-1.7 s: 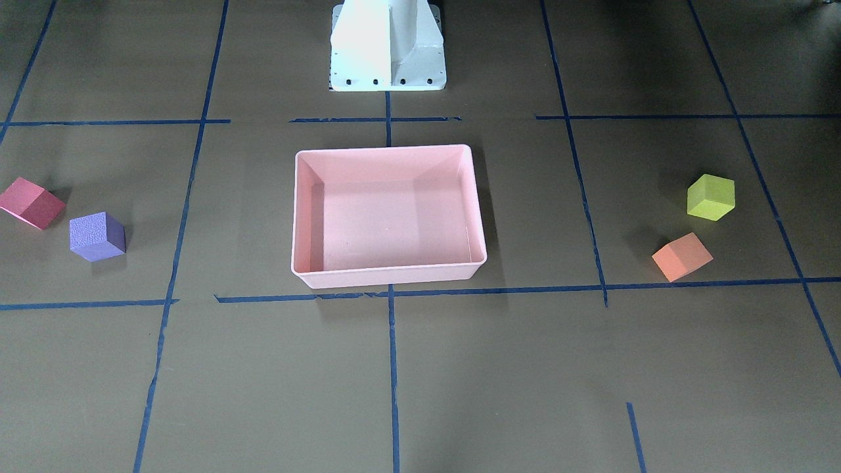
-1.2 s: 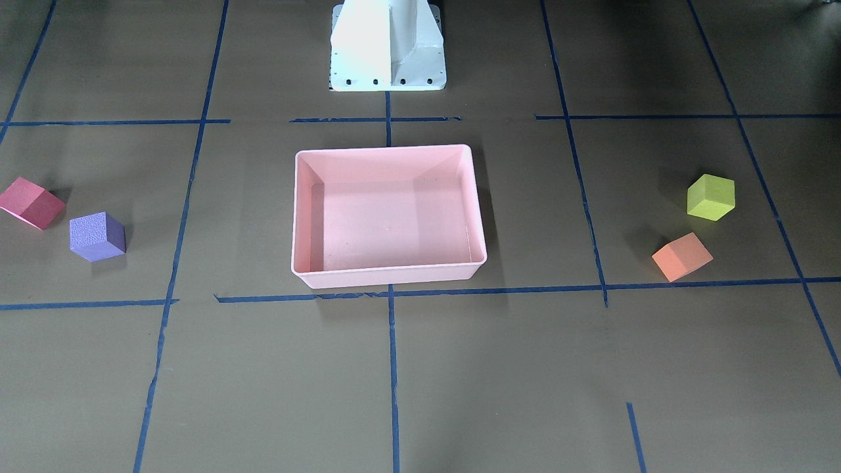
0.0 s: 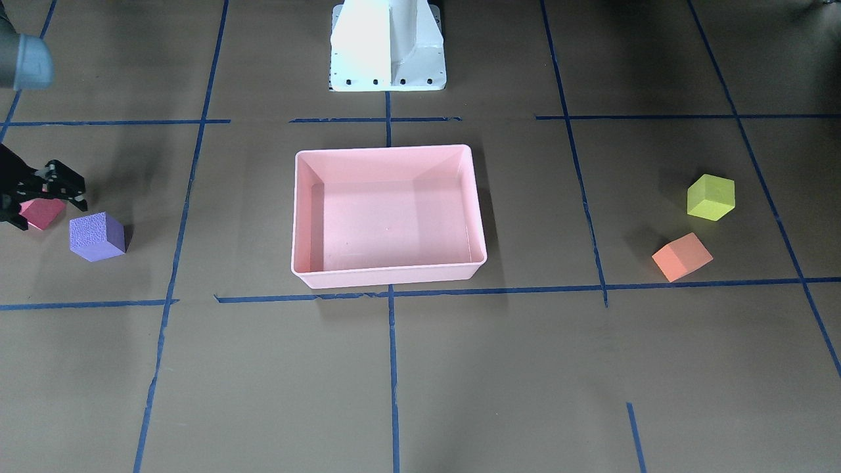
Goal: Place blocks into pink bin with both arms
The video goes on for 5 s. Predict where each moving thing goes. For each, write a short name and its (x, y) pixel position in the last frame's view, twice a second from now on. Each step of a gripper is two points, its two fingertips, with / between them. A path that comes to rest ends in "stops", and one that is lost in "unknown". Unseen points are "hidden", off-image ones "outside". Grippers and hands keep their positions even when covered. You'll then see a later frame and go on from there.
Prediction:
purple block: (97, 236) (99, 237) (100, 237) (101, 238) (181, 225) (261, 212) (342, 200) (353, 227) (364, 254) stops
robot's left gripper: outside outside outside outside outside outside outside outside outside (835, 220)/(786, 216) (741, 228)/(701, 236)
robot's right gripper: (82, 209)/(27, 226) (107, 219)/(56, 236) (121, 227)/(72, 243) (124, 235)/(92, 246) (158, 236)/(124, 247) (241, 225)/(205, 231) (358, 198)/(323, 198) (396, 193)/(344, 192) (370, 203)/(315, 202) (272, 233)/(213, 241) (123, 256)/(56, 278)

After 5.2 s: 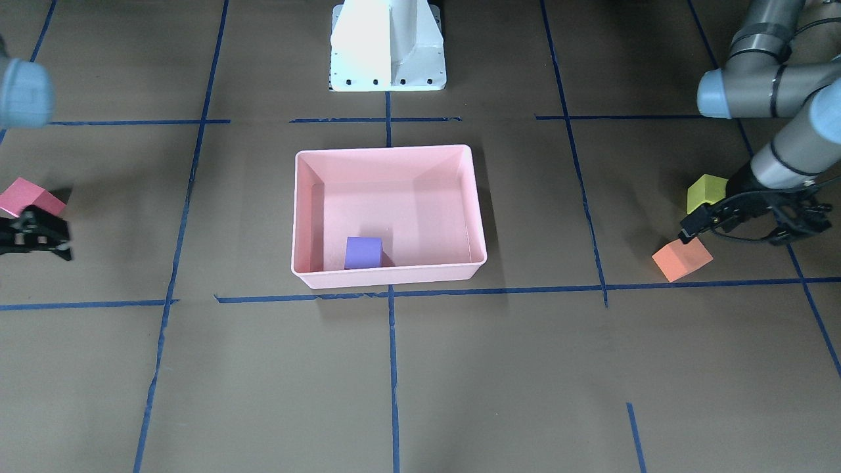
orange block: (682, 256) (683, 256) (684, 256) (668, 250) (618, 231) (568, 213) (472, 199) (442, 195) stops
robot's left gripper: (717, 232)/(679, 243) (699, 245)/(661, 259) (695, 253)/(658, 267) (683, 259)/(658, 267) (656, 256)/(628, 260) (572, 221)/(538, 222) (468, 188)/(434, 189) (454, 175)/(405, 174) stops
robot's right gripper: (69, 256)/(1, 282) outside outside outside outside outside outside outside (22, 176)/outside (38, 177)/outside (45, 178)/(9, 211)

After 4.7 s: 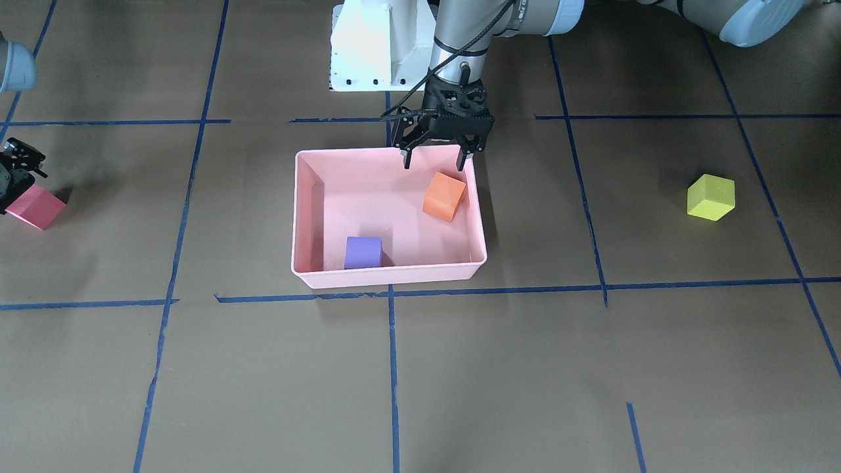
red block: (32, 204) (41, 208) (51, 213) (72, 211) (125, 203) (228, 186) (325, 160) (344, 180) (364, 199) (377, 212) (377, 212)
robot's left gripper: (452, 173)/(404, 171) (453, 172)/(404, 170) (453, 172)/(404, 170) (465, 175)/(416, 171) (529, 190)/(478, 180) (649, 211)/(596, 193) (749, 202)/(693, 184) (774, 186)/(721, 171) (778, 182)/(727, 169) (750, 197)/(705, 186) (728, 195)/(685, 183)
robot's right gripper: (41, 177)/(3, 211) (45, 180)/(11, 211) (52, 192)/(26, 213) (88, 195)/(58, 212) (150, 188)/(118, 200) (269, 173)/(236, 178) (359, 149)/(326, 148) (382, 141)/(333, 140) (351, 144)/(301, 146) (343, 145)/(292, 147) (339, 146)/(288, 148)

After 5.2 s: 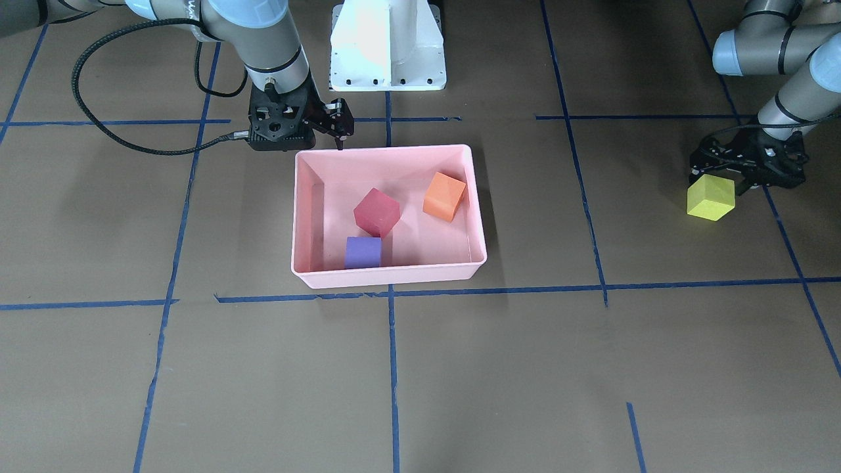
yellow block: (711, 197) (711, 197) (710, 198) (709, 198) (700, 205) (687, 214) (601, 222) (477, 229) (443, 234) (449, 236) (449, 236)
robot's left gripper: (729, 195)/(687, 184) (735, 198)/(692, 188) (726, 200)/(684, 191) (717, 204)/(682, 196) (704, 211)/(677, 204) (684, 222)/(655, 215) (590, 202)/(559, 198) (473, 198)/(439, 198) (471, 198)/(419, 200) (574, 202)/(521, 194) (743, 212)/(685, 195)
robot's right gripper: (339, 146)/(288, 148) (337, 146)/(286, 148) (335, 148)/(284, 149) (333, 148)/(283, 149) (332, 146)/(280, 148) (292, 164)/(238, 169) (194, 176)/(135, 189) (88, 175)/(26, 196) (71, 171)/(9, 193) (25, 164)/outside outside

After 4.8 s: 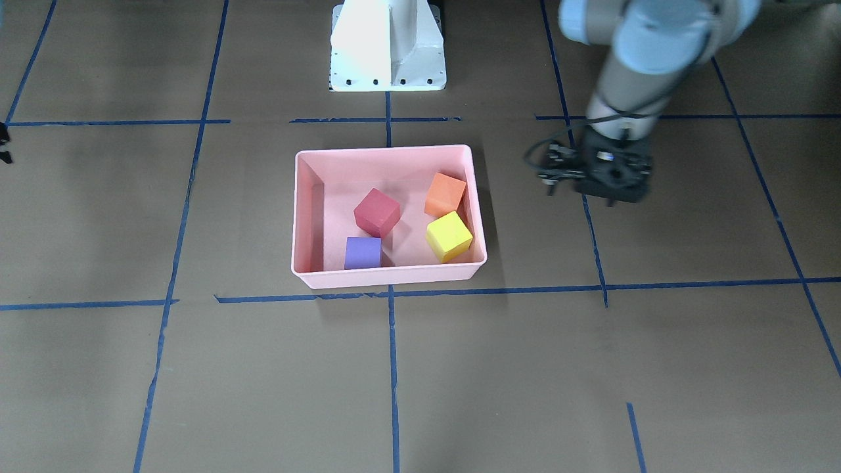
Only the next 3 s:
robot's left gripper: (682, 213)/(626, 198) outside/(792, 185) outside outside outside outside outside

